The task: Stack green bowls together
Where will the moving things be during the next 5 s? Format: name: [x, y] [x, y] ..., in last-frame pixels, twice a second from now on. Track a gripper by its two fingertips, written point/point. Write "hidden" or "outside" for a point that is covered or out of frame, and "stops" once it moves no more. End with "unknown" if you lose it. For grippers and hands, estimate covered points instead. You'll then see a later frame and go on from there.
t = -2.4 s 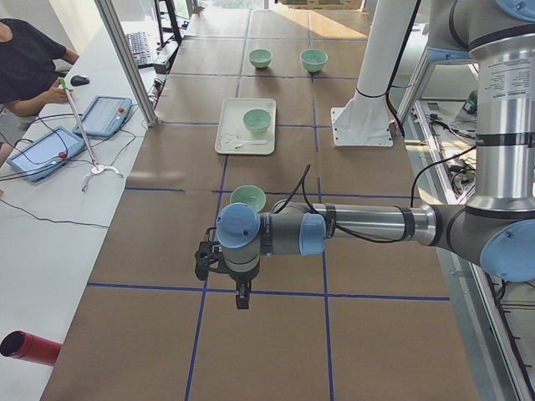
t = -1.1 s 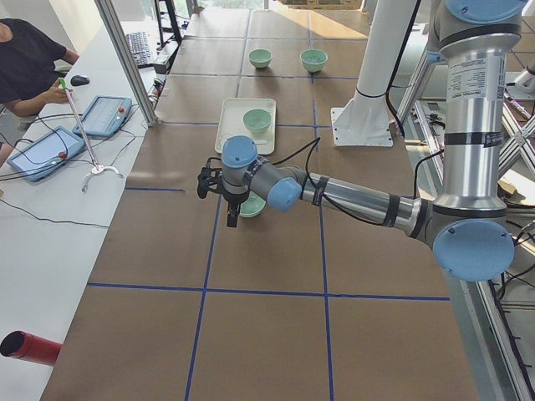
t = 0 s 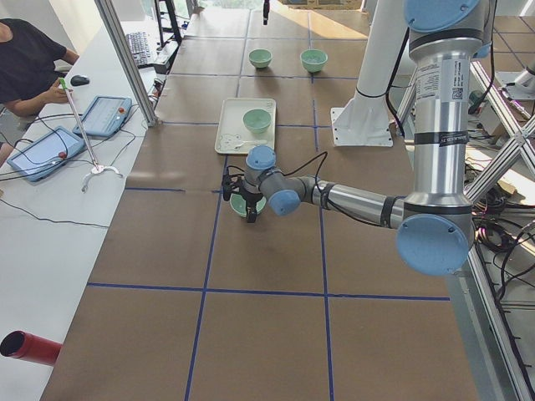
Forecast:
green bowl: [248, 201] [248, 201] [247, 196] [246, 190] [239, 170] [228, 135] [237, 120] [249, 107] [253, 114] [257, 119] [257, 119]
green bowl: [260, 58] [260, 58] [260, 58] [260, 58] [260, 58] [260, 58] [258, 53] [255, 48] [252, 44] [249, 42] [243, 48]
robot's left gripper: [248, 221]/[248, 200] [253, 222]/[251, 204] [253, 223]/[252, 214] [253, 214]/[253, 213] [242, 183]/[242, 182] [234, 149]/[233, 148] [245, 126]/[244, 126] [258, 118]/[257, 118] [261, 120]/[261, 120] [261, 127]/[256, 118] [252, 131]/[246, 115]
robot's right gripper: [266, 26]/[267, 21] [264, 42]/[265, 36] [265, 48]/[266, 42] [264, 52]/[265, 45] [263, 55]/[263, 47] [263, 56]/[263, 50] [263, 55]/[263, 54] [258, 46]/[258, 45] [255, 42]/[255, 42] [252, 39]/[252, 39] [246, 46]/[246, 46]

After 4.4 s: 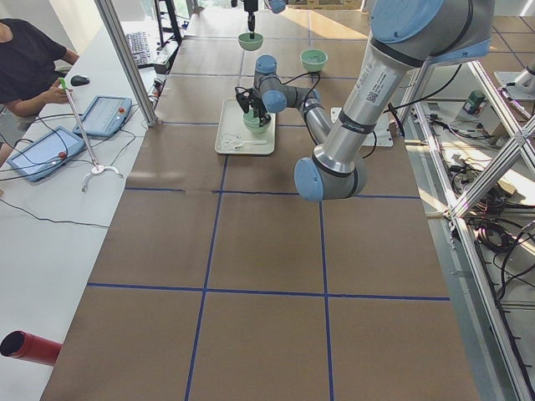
green bowl: [250, 41] [243, 46] [247, 65] [253, 85] [258, 105] [258, 110] stops
robot's left gripper: [261, 127]/[256, 119] [254, 130]/[247, 115] [235, 143]/[232, 125] [218, 168]/[219, 150] [209, 185]/[212, 166] [209, 186]/[212, 167] [209, 187]/[212, 168] [210, 204]/[215, 182] [210, 241]/[220, 216] [226, 276]/[234, 248] [237, 286]/[244, 257]
robot's right gripper: [253, 40]/[253, 40] [246, 43]/[246, 43] [256, 76]/[256, 75] [262, 96]/[262, 96] [259, 101]/[259, 101] [258, 101]/[259, 99] [251, 90]/[255, 83] [253, 61]/[253, 53] [256, 30]/[253, 22] [266, 13]/[264, 7] [270, 9]/[269, 4]

